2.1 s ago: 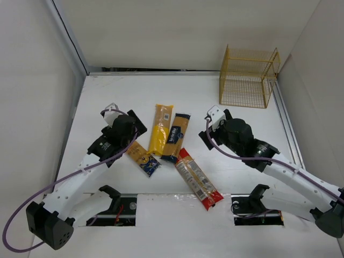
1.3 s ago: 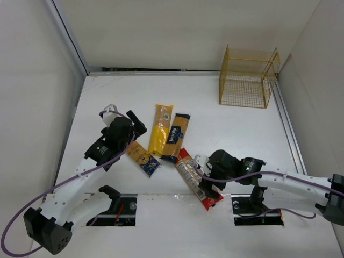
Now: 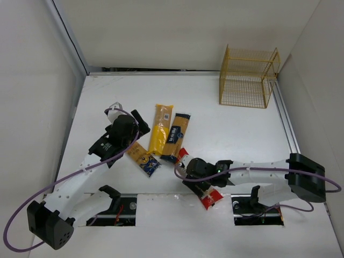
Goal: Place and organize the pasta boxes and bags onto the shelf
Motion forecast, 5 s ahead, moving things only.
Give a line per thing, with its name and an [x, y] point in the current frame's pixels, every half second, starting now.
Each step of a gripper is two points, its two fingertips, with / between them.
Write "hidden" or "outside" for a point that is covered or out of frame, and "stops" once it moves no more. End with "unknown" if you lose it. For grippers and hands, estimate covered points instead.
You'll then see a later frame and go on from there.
red-ended spaghetti bag: [198, 179] [209, 168] [234, 130] [240, 128] [244, 120] [249, 111] [253, 103] [254, 100] stops
robot's right gripper: [194, 191]/[203, 178] [213, 175]/[218, 172] [234, 137]/[240, 136] [240, 135]/[245, 133] [246, 124]/[251, 123] [251, 117]/[256, 116] [251, 109]/[256, 108] [255, 103]/[260, 103] [249, 100]/[266, 97] [166, 133]/[183, 128] [165, 143]/[182, 142]

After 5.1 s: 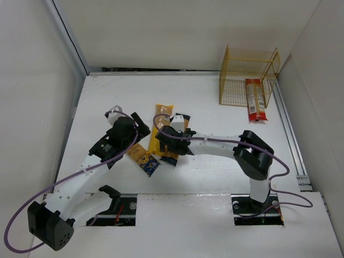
spaghetti bag with dark navy label: [176, 139] [178, 137] [206, 127] [240, 121] [243, 119] [240, 117] [239, 111] [236, 101] [234, 97] stops
robot's left gripper: [131, 137]/[147, 127] [132, 137]/[149, 127] [131, 137]/[147, 127] [130, 138]/[146, 127] [131, 137]/[147, 126] [133, 134]/[150, 124] [134, 132]/[150, 122] [133, 130]/[150, 121] [131, 133]/[147, 122] [126, 143]/[141, 130] [123, 146]/[138, 133]
robot's right gripper: [165, 145]/[183, 144] [172, 146]/[178, 146] [205, 140]/[211, 138] [249, 127]/[255, 127] [240, 127]/[245, 126] [242, 122]/[247, 121] [240, 117]/[245, 116] [235, 102]/[240, 102] [230, 92]/[247, 92] [168, 117]/[184, 111] [156, 138]/[172, 132]

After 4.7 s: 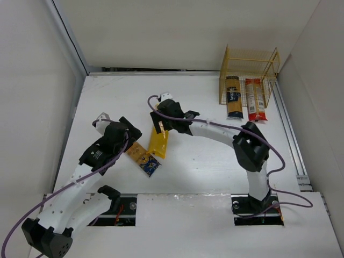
yellow spaghetti bag: [161, 131] [161, 131] [161, 131] [168, 127] [224, 114] [252, 110] [258, 105] [256, 97] [255, 90] stops
robot's left gripper: [124, 144]/[139, 130] [123, 147]/[138, 134] [124, 147]/[138, 134] [124, 147]/[138, 134] [126, 148]/[142, 135] [129, 146]/[145, 134] [127, 142]/[142, 131] [127, 141]/[142, 130] [126, 143]/[141, 131] [124, 150]/[137, 136] [123, 153]/[135, 139]
robot's right gripper: [158, 126]/[174, 120] [155, 138]/[171, 132] [152, 138]/[168, 133] [167, 134]/[170, 133] [223, 118]/[227, 117] [257, 113]/[261, 112] [258, 107]/[262, 106] [258, 101]/[261, 100] [258, 94]/[262, 93] [257, 89]/[265, 87] [257, 84]/[275, 80]

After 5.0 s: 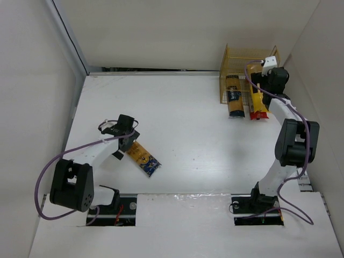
spaghetti bag with blue and gold end: [138, 153] [152, 147] [166, 142] [169, 134] [169, 133] [175, 133] [196, 124] [235, 113] [239, 109] [240, 105] [241, 100]
robot's left gripper: [123, 153]/[134, 139] [130, 142]/[131, 141] [157, 132]/[161, 130] [160, 125]/[163, 122] [161, 126]/[164, 123] [160, 124]/[163, 121] [161, 119]/[177, 108] [146, 119]/[162, 108] [132, 125]/[147, 113] stops
robot's right gripper: [257, 84]/[275, 80] [253, 85]/[273, 80] [200, 121]/[211, 107] [175, 145]/[183, 129] [168, 150]/[177, 135] [169, 141]/[173, 135] [197, 131]/[203, 128] [235, 119]/[241, 118] [238, 117]/[244, 116] [240, 113]/[246, 112] [239, 105]/[245, 105]

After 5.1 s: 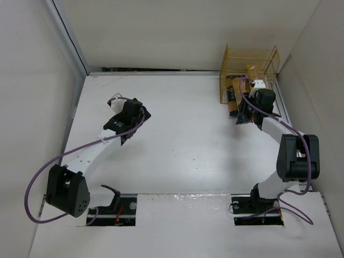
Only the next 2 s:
spaghetti bag with blue and gold end: [241, 100] [240, 95] [238, 89] [236, 86] [236, 86]
robot's left gripper: [130, 126]/[145, 114] [131, 126]/[146, 114] [130, 127]/[144, 115] [127, 126]/[142, 114] [120, 130]/[135, 117]
robot's right gripper: [239, 105]/[245, 105] [237, 97]/[242, 97] [232, 88]/[240, 89] [241, 74]/[260, 72] [228, 117]/[248, 111]

